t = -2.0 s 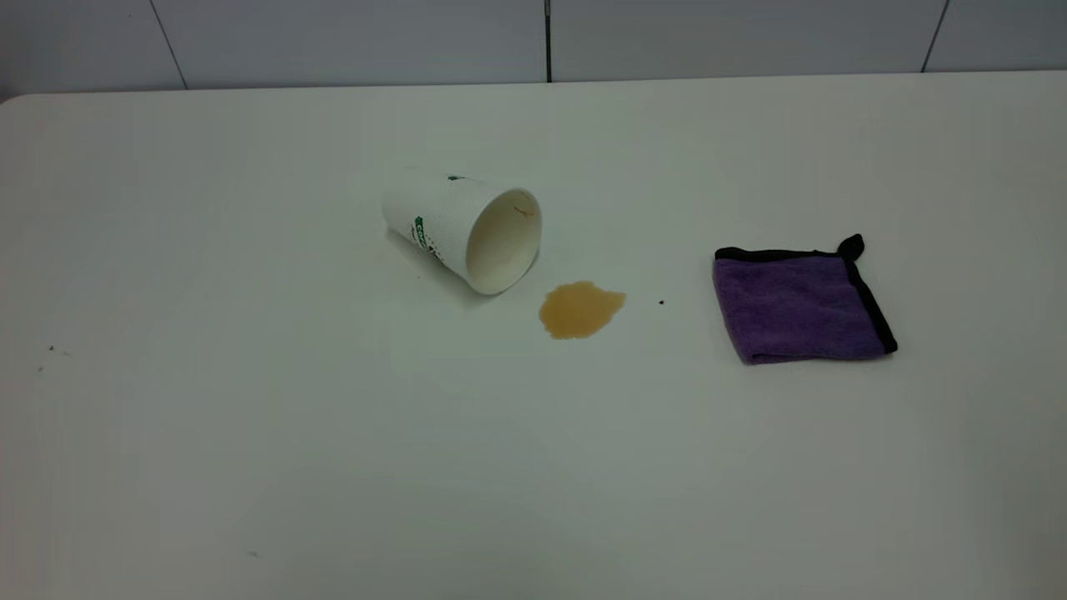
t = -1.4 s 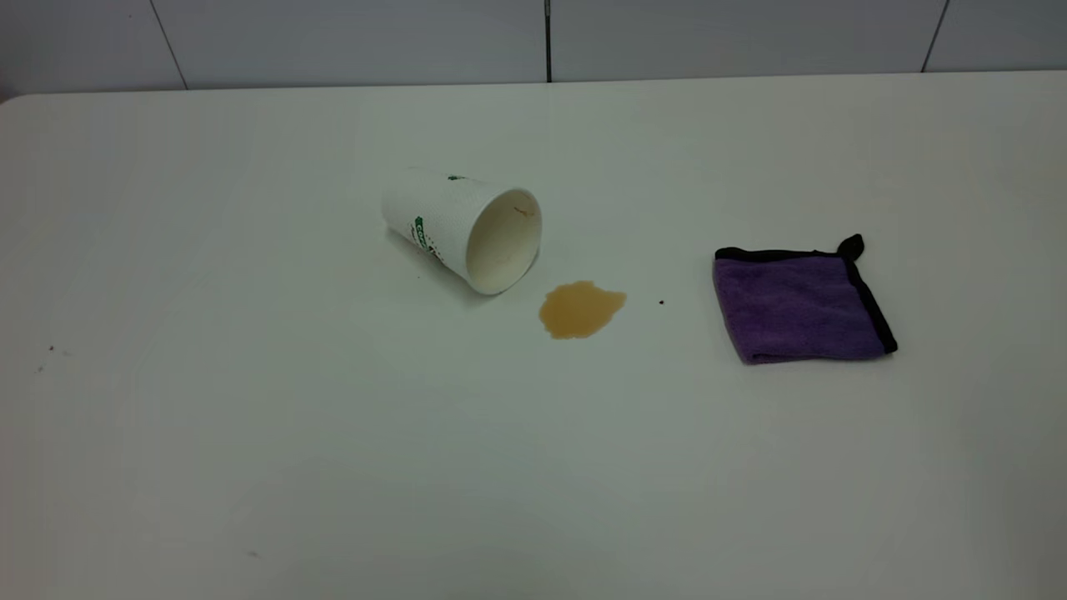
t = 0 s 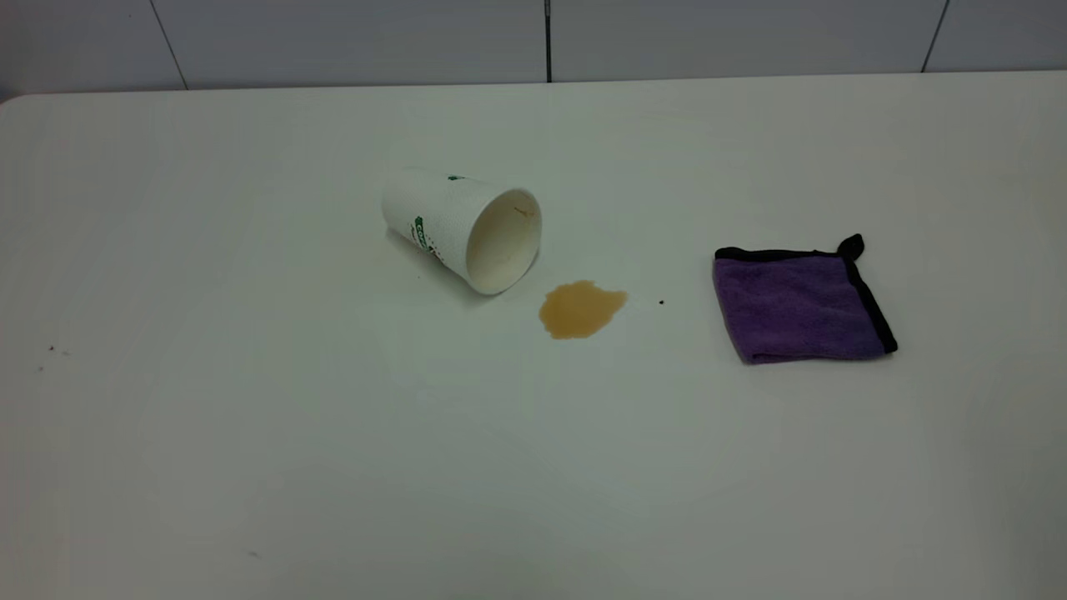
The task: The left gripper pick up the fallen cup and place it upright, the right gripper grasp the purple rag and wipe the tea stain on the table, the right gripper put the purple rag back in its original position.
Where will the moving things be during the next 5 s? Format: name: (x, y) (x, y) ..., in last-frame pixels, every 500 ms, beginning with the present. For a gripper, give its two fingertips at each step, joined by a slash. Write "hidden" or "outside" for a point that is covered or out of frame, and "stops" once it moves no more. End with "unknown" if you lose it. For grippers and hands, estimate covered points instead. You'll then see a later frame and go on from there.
white paper cup: (462, 232) (462, 232) (462, 232) (462, 232) (462, 232) (462, 232) (460, 230) (447, 220) (425, 209) (403, 198) (412, 210)
robot's left gripper: outside outside outside (245, 107)/(306, 123) (474, 136)/(522, 168) (512, 166)/(551, 206) (493, 178)/(529, 219) (479, 154)/(504, 186) (422, 120)/(422, 120) (352, 78)/(352, 78) (361, 126)/(361, 126)

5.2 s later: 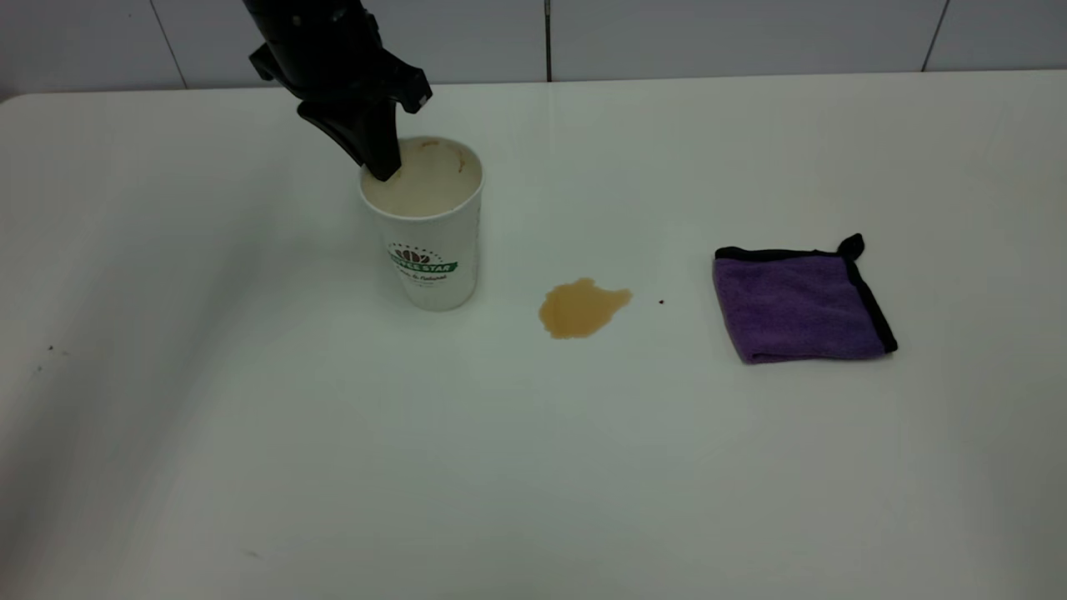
robot's left gripper: (378, 137)/(378, 137) (389, 140)/(395, 142) (360, 32)/(403, 43) outside outside stops

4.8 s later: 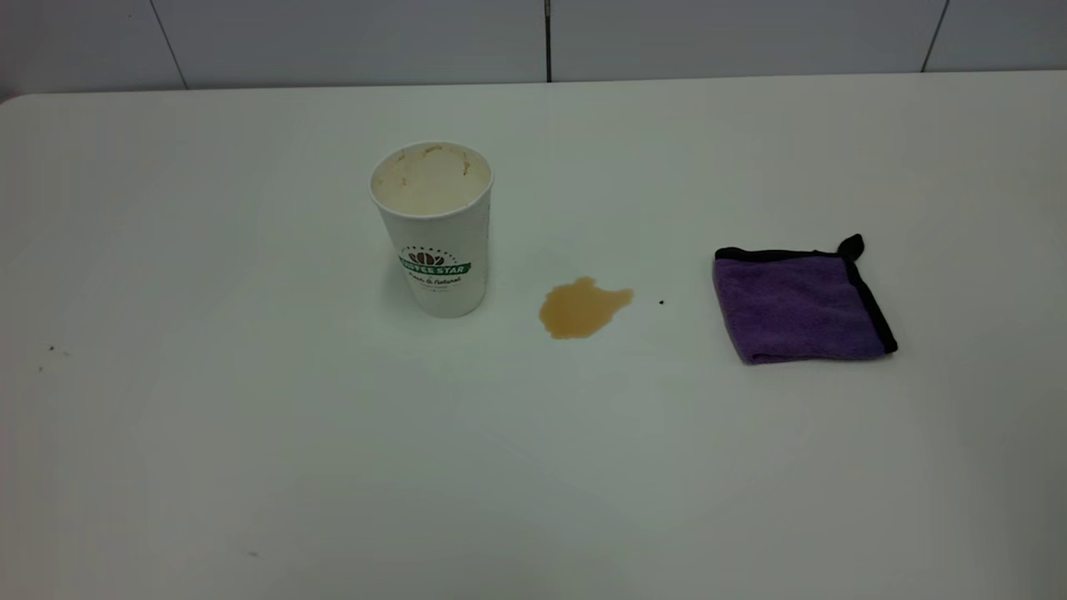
purple rag with black trim: (804, 305) (804, 305) (804, 305) (804, 305) (804, 305) (754, 299) (668, 280) (605, 285) (574, 326) (612, 369) (755, 320)
robot's right gripper: outside outside (950, 191)/(1025, 172) (828, 256)/(888, 241) (787, 291)/(841, 278) (773, 294)/(785, 291) (660, 269)/(663, 268) (598, 282)/(602, 280) (586, 317)/(589, 315) (614, 368)/(618, 366) (781, 306)/(786, 304)

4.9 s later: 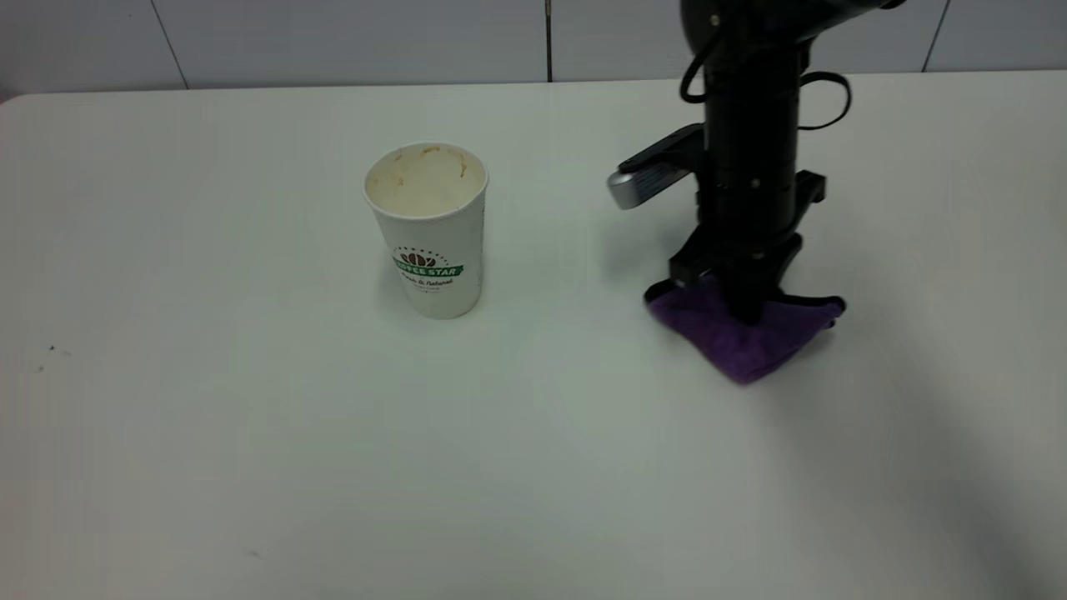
purple rag with black trim: (744, 323) (812, 303) (864, 287) stops
robot's right gripper: (754, 316)/(758, 313) (873, 288)/(879, 286) (837, 279)/(872, 272) (870, 67)/(917, 61) outside outside stops

